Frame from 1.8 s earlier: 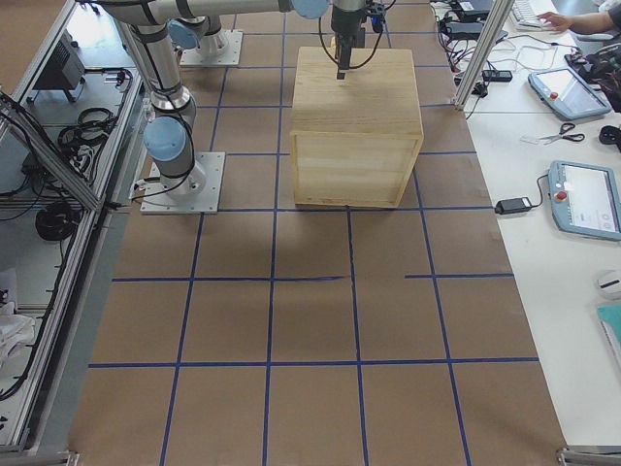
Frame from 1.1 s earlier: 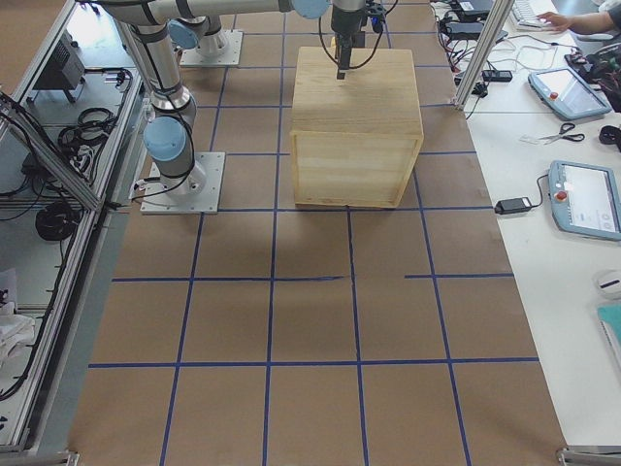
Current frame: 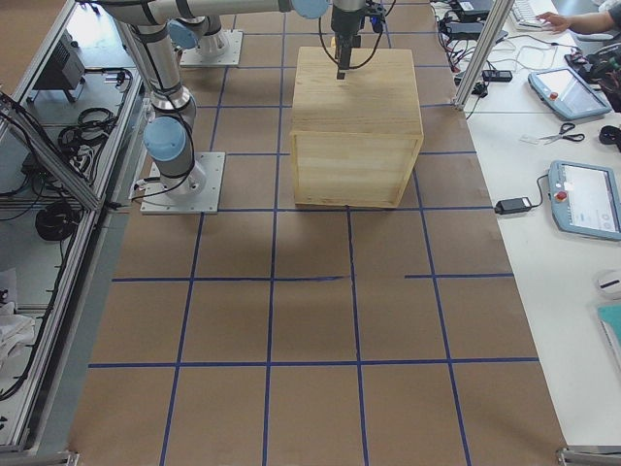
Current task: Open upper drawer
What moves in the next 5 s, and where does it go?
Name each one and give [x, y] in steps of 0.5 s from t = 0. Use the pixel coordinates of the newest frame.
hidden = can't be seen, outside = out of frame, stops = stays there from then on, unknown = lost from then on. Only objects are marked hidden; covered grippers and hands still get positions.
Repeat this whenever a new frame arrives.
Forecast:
wooden upper drawer: hidden hidden hidden [355, 80] [355, 73] [355, 68] [355, 63] [355, 59] stops

